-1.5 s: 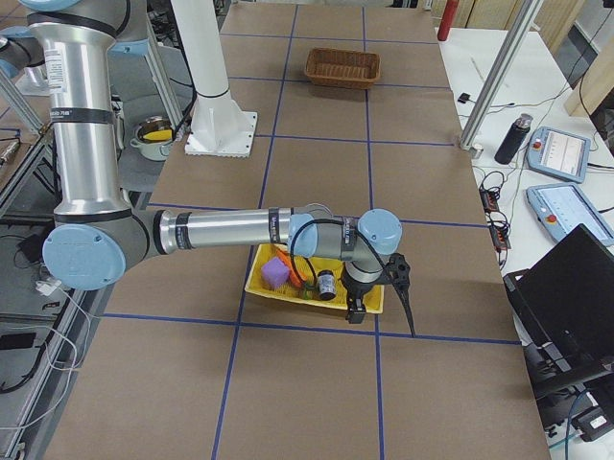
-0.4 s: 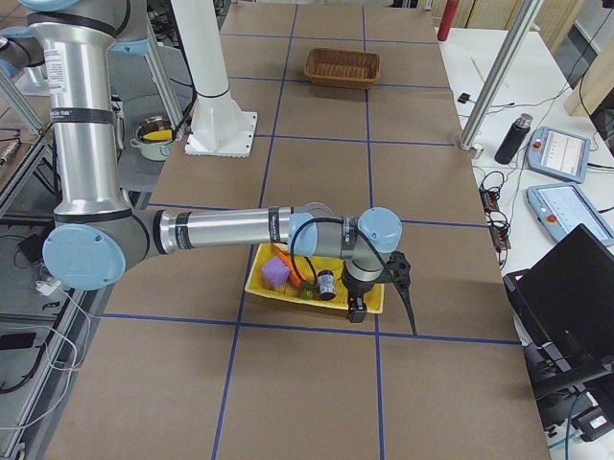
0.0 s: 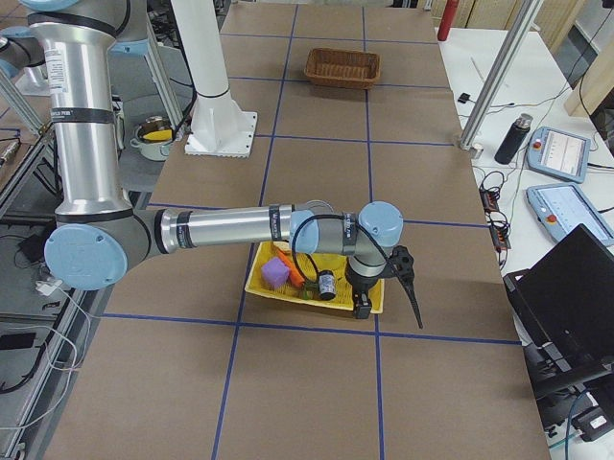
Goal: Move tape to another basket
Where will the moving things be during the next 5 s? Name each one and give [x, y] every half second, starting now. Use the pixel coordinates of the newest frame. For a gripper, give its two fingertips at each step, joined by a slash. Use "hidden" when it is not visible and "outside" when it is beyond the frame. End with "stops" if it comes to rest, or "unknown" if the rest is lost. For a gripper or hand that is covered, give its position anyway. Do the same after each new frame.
yellow tape roll: hidden hidden hidden [329, 249] [329, 249] [329, 249] [329, 249] [329, 249] [329, 249] [329, 249] [342, 233]
robot's right gripper: [350, 281]/[356, 313] [360, 266]/[370, 296] [361, 254]/[373, 283] [347, 242]/[363, 268] [333, 238]/[350, 261] [330, 240]/[347, 262] [329, 240]/[345, 262] [328, 244]/[344, 266] [329, 248]/[344, 267] [335, 254]/[340, 261] [347, 239]/[350, 245]

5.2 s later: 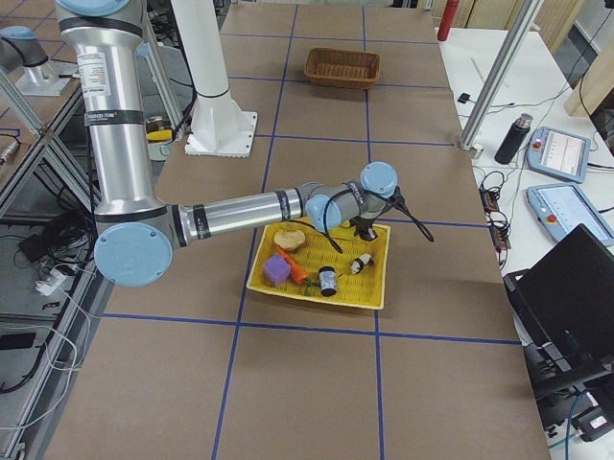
yellow tape roll: [351, 221] [356, 190] [361, 158] [360, 129] [347, 104] [335, 87] [326, 74] [318, 60] [312, 49] [305, 35] [301, 33]
robot's left gripper: outside outside outside outside outside outside outside outside outside [333, 6]/outside [323, 16]/outside
robot's right gripper: [352, 229]/[355, 235] [370, 189]/[373, 195] [371, 158]/[374, 163] [356, 136]/[357, 141] [346, 118]/[347, 124] [335, 96]/[336, 102] [328, 83]/[328, 89] [319, 74]/[319, 80] [313, 61]/[314, 67] [307, 47]/[308, 53] [300, 42]/[301, 48]

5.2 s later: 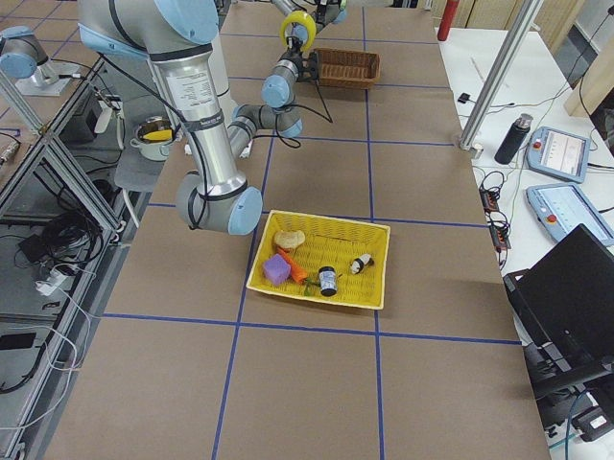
robot's left gripper: [320, 20]/outside [314, 25]/outside [310, 29]/[317, 2] [307, 34]/[313, 7] [302, 37]/[309, 11] [300, 37]/[306, 13] [297, 37]/[304, 15] [297, 37]/[302, 19] [297, 35]/[301, 22] [298, 33]/[300, 26] [299, 33]/[300, 27]
robot's right gripper: [300, 43]/[301, 49] [301, 47]/[302, 54] [302, 50]/[303, 56] [302, 50]/[303, 56] [302, 50]/[303, 56] [303, 51]/[304, 57] [303, 51]/[304, 57] [303, 51]/[304, 57] [303, 51]/[304, 57] [303, 48]/[305, 59] [302, 41]/[305, 66]

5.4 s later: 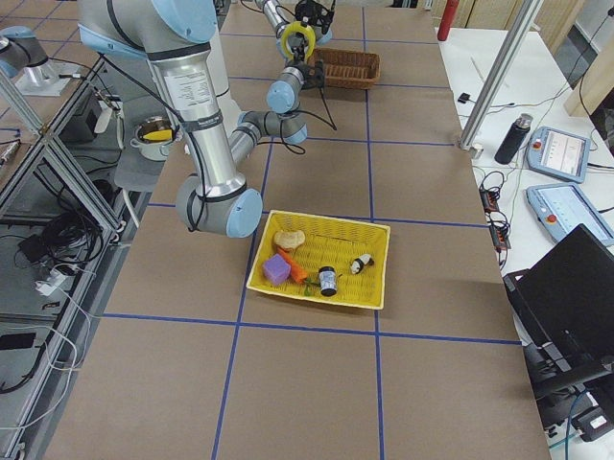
yellow tape roll: [297, 41] [308, 40] [332, 39] [358, 37] [368, 24] [372, 20] [363, 35] [353, 49] [347, 60] [344, 66] [343, 68]
robot's left gripper: [299, 33]/[301, 27] [306, 31]/[307, 25] [330, 34]/[331, 28] [358, 34]/[357, 30] [379, 23]/[378, 23] [370, 27]/[370, 29] [355, 50]/[354, 52] [349, 59]/[349, 62] [347, 66]/[346, 69] [346, 65]/[345, 73] [356, 46]/[354, 58]
robot's right gripper: [304, 43]/[307, 68] [316, 58]/[319, 84] [359, 85]/[363, 112] [398, 111]/[406, 138] [413, 156]/[425, 180] [401, 199]/[416, 221] [379, 219]/[392, 243] [369, 222]/[382, 247] [370, 221]/[383, 246] stops

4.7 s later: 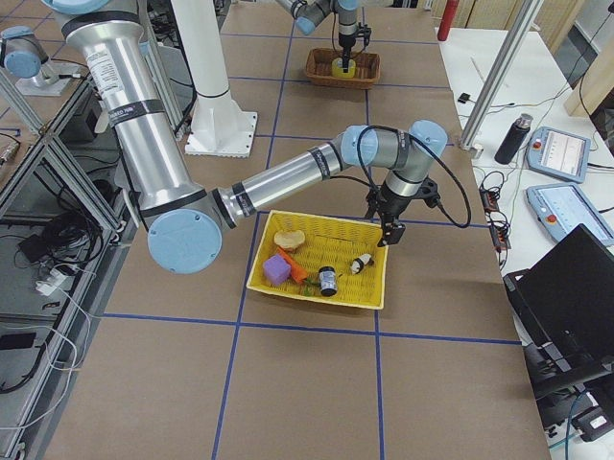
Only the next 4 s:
robot's left gripper: [347, 61]/[345, 72] [362, 34]/[360, 46] outside outside outside outside stops
robot's right gripper: [368, 219]/[380, 245] [369, 216]/[381, 242] [376, 227]/[391, 254] [368, 259]/[377, 289] [355, 277]/[359, 309] [350, 287]/[351, 319] stops

